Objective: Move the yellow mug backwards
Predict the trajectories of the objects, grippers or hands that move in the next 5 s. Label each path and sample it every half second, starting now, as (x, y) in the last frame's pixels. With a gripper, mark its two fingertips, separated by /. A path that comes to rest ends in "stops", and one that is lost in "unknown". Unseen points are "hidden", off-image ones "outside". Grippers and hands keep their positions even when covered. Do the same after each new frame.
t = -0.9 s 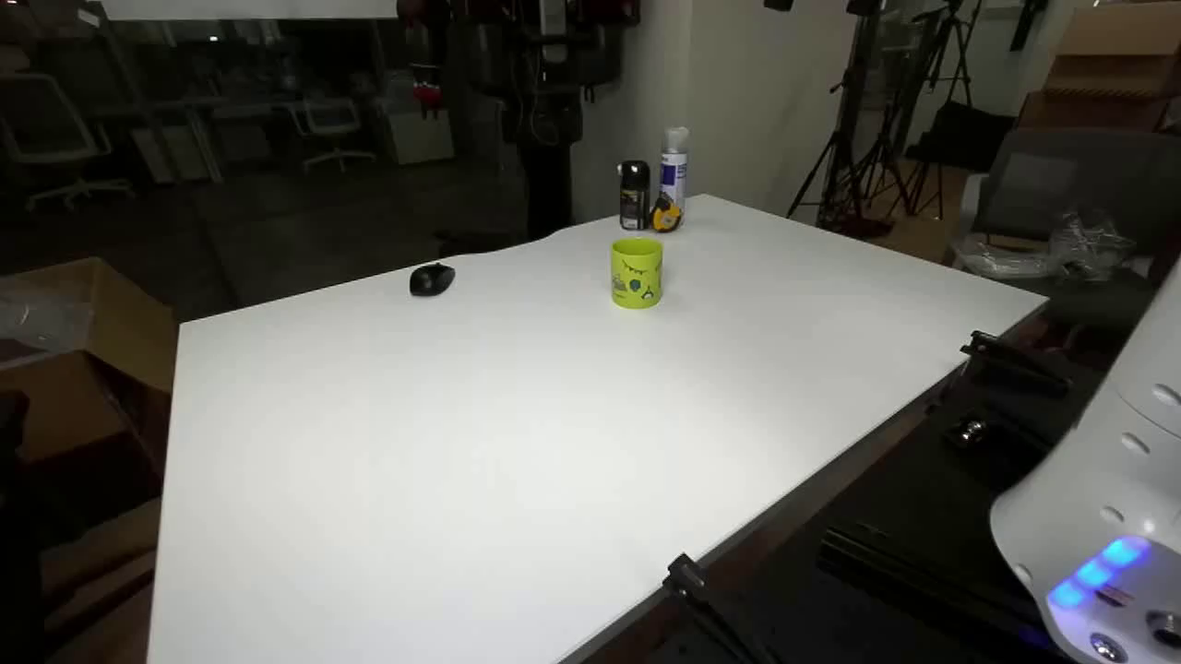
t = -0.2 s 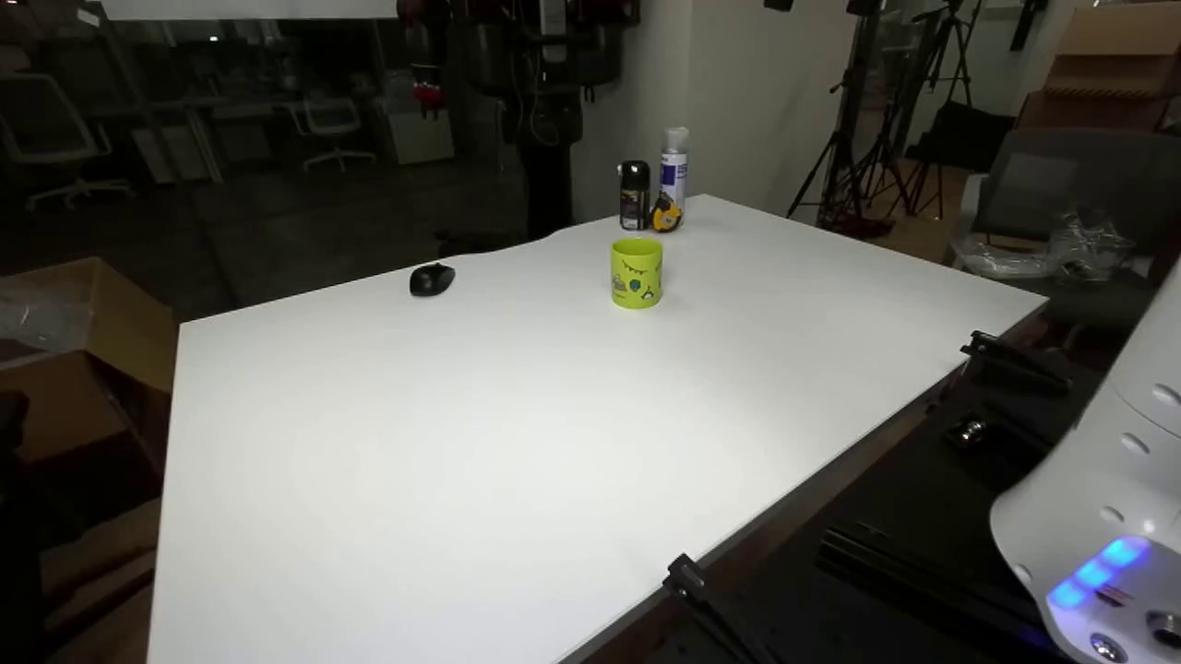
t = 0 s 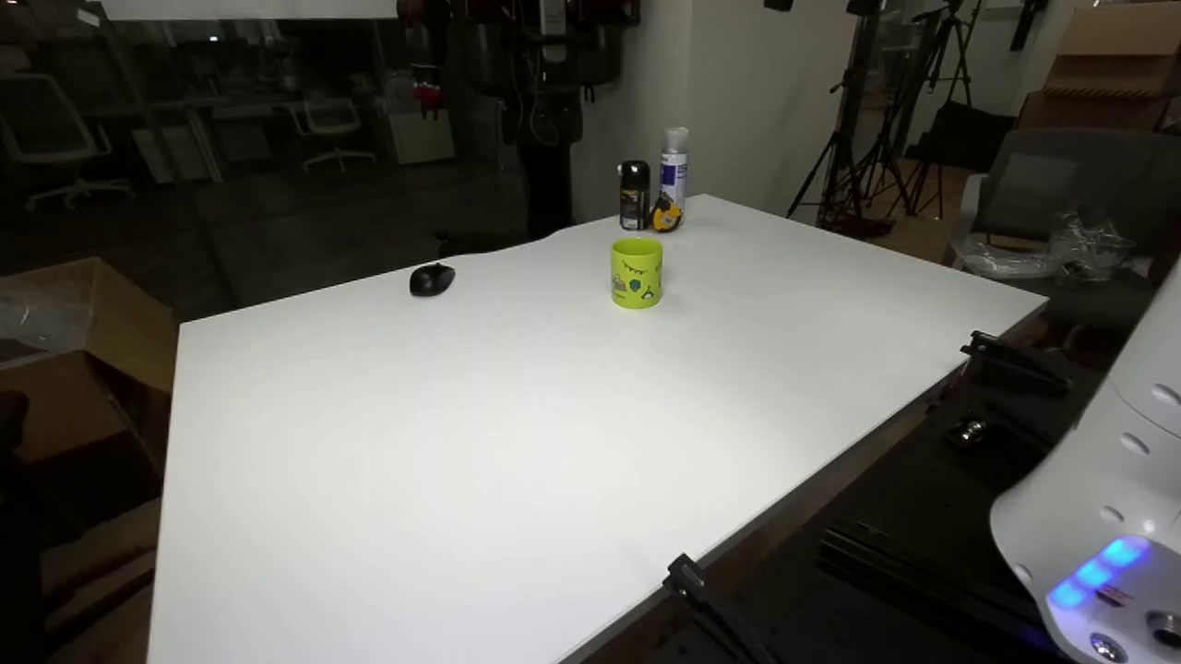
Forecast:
robot gripper: (775, 7)/(858, 13) (772, 8)/(855, 14) (753, 44)/(830, 52) (750, 105)/(824, 111) (740, 101)/(814, 109) (714, 142)/(780, 143) (683, 191)/(742, 182) (658, 197)/(715, 189) (634, 219)/(690, 212) (620, 238)/(676, 234) (618, 247)/(674, 242)

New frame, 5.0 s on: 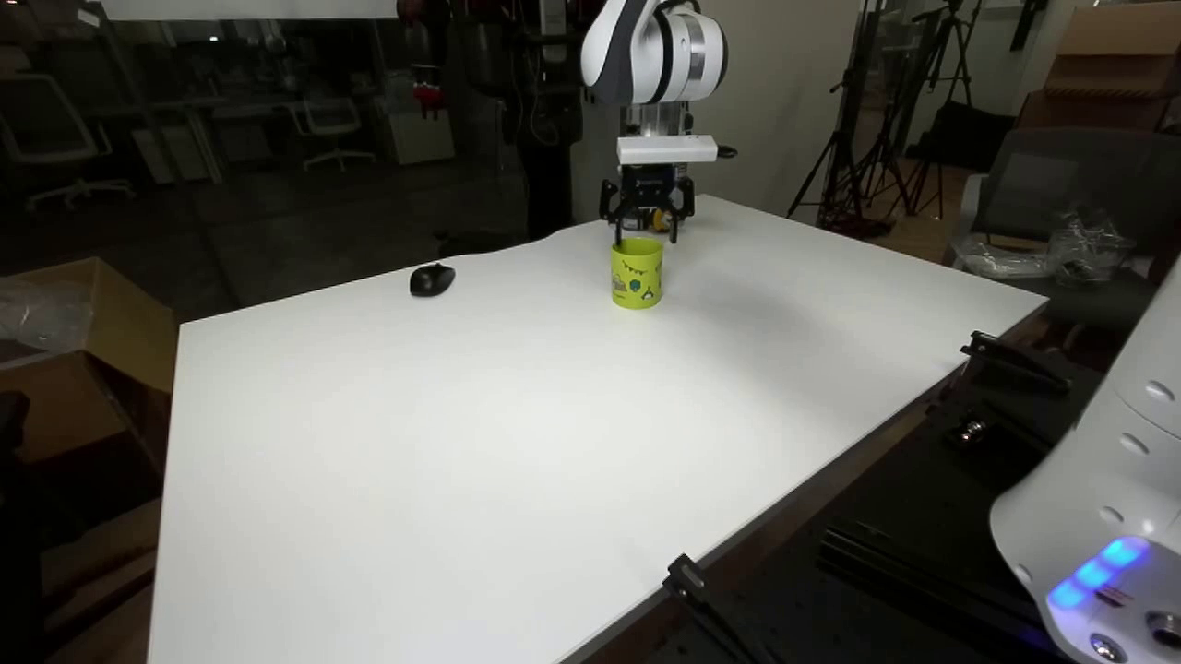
yellow-green patterned mug: (637, 273) (637, 273) (637, 273) (632, 273) (629, 273) (629, 274) (622, 277) (596, 281) (565, 275) (547, 269) (546, 268)
robot gripper: (618, 247)/(674, 242) (621, 255)/(675, 252) (633, 266)/(670, 262) (644, 266)/(662, 263) (651, 266)/(657, 264) (651, 266)/(656, 264) (644, 268)/(650, 266) (617, 266)/(624, 264) (585, 259)/(592, 258) (567, 259)/(575, 257) (562, 259)/(574, 258)

